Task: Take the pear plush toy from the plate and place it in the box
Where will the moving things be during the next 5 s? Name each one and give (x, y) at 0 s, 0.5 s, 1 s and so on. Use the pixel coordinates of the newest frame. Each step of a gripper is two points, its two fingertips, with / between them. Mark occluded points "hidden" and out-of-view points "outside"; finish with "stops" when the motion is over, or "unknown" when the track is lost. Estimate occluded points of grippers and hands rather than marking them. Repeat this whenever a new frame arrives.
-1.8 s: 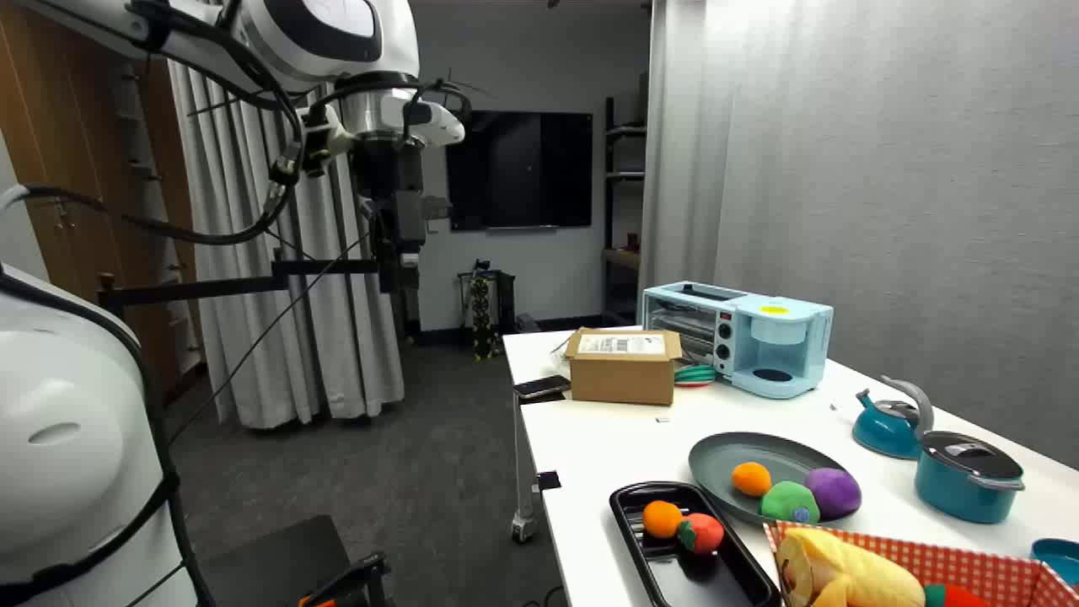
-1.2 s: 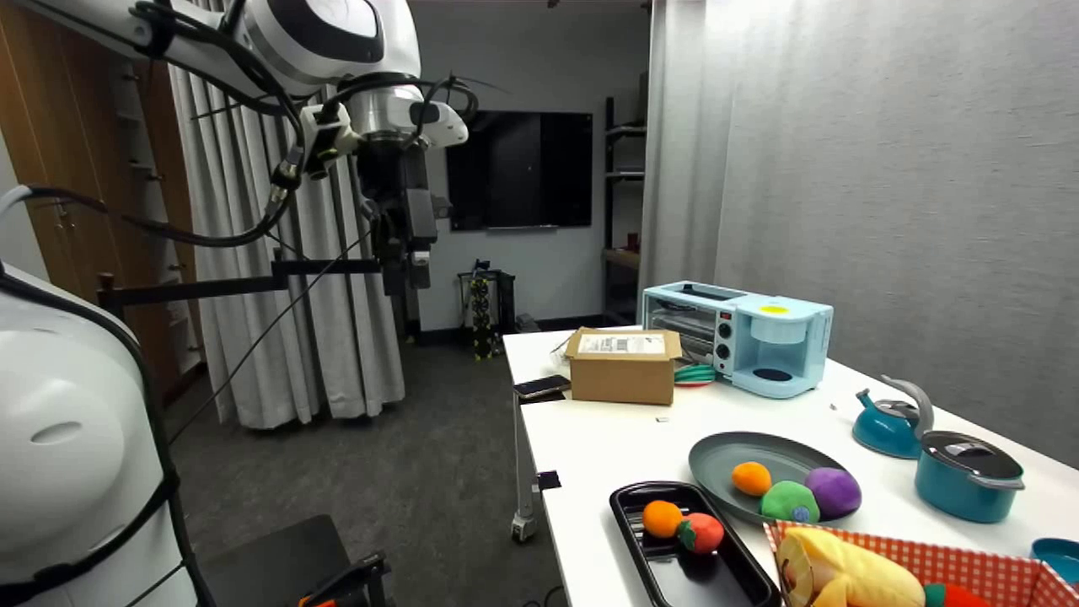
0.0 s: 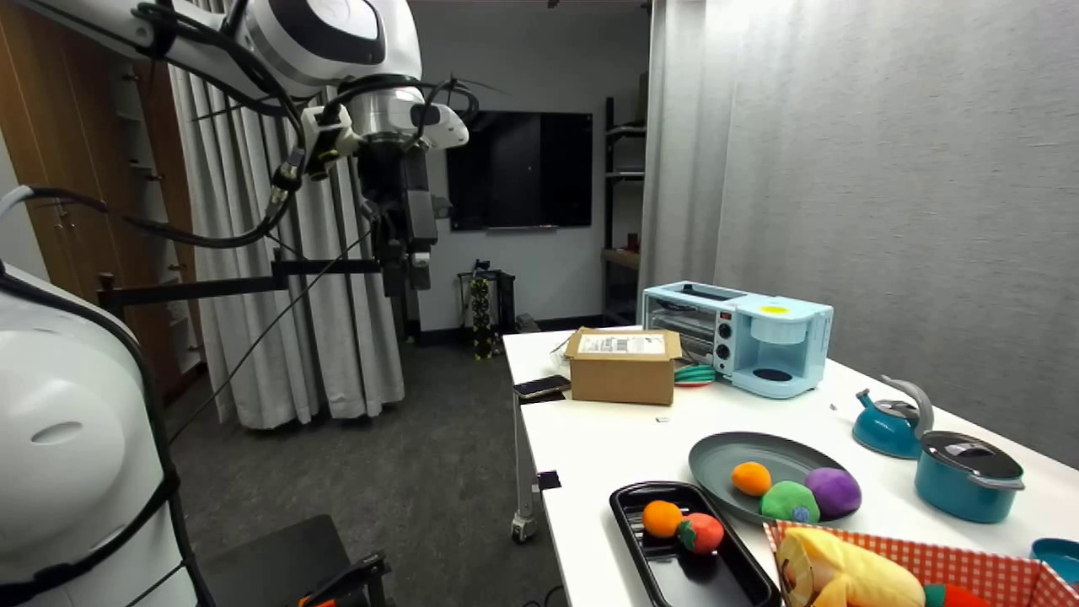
gripper: (422, 286)/(398, 294) (422, 287)/(398, 295) (436, 281)/(417, 292) (550, 272)/(525, 287) (596, 309)/(574, 317) (630, 348)/(612, 350) (667, 368)/(653, 367) (673, 378)/(663, 374) (672, 388)/(663, 384) (695, 445)/(687, 441) (735, 473)/(726, 467)

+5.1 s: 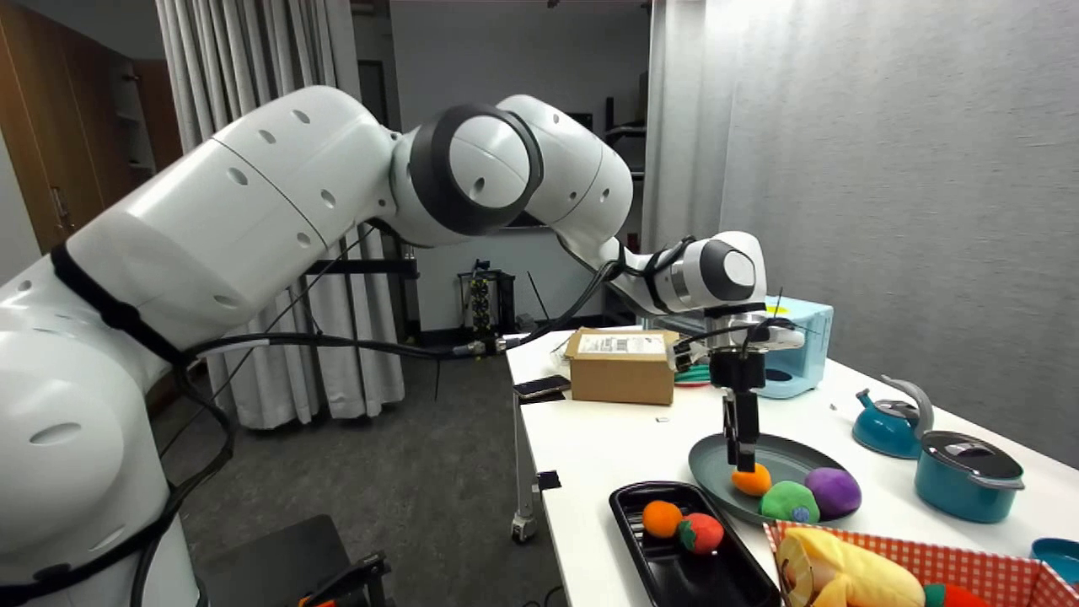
green pear plush toy: (789, 504) (789, 504) (789, 504) (788, 504) (788, 503) (787, 502) (784, 493) (787, 461) (794, 447) (814, 428) (812, 392)
gripper: (746, 472)/(737, 466) (777, 470)/(766, 462) (777, 485)/(766, 475) (783, 489)/(772, 479) (794, 499)/(783, 488) (790, 513)/(782, 505) (786, 502)/(783, 499) (790, 463)/(789, 462) (794, 455)/(797, 455) (818, 435)/(823, 435) (818, 395)/(824, 397)

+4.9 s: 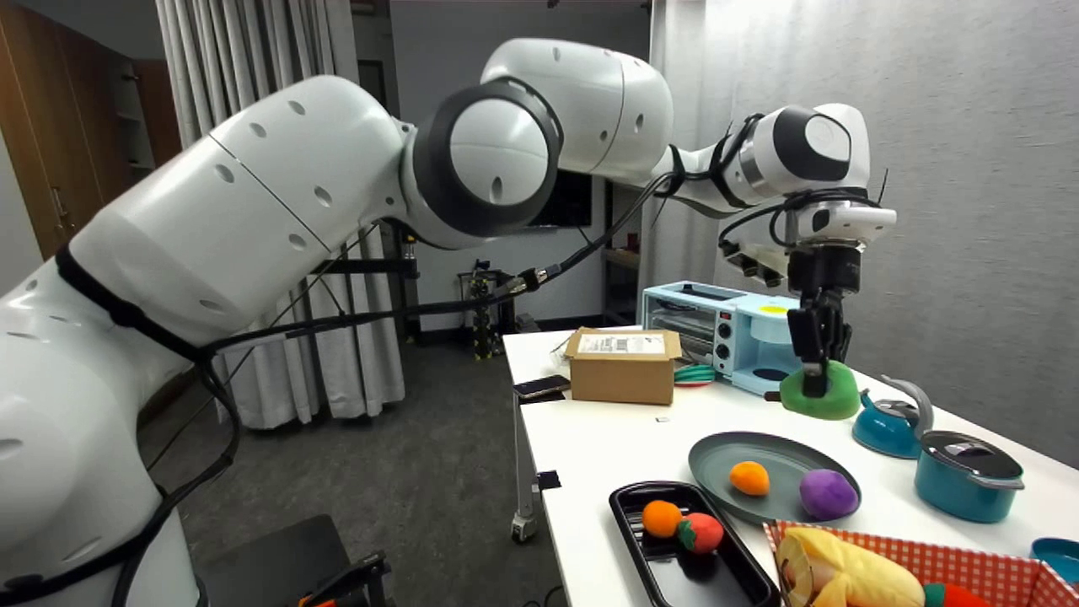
green pear plush toy: (818, 391) (775, 397) (754, 418) (738, 442) (722, 467) (775, 454) (835, 443) (860, 445) (861, 450) hidden hidden
gripper: (819, 398)/(825, 399) (782, 399)/(789, 402) (707, 416)/(715, 420) (676, 448)/(689, 455) (711, 467)/(729, 476) (745, 464)/(763, 471) (841, 445)/(853, 446) (863, 447)/(873, 448) (842, 452)/(877, 458) (830, 448)/(872, 456) (817, 445)/(857, 454)

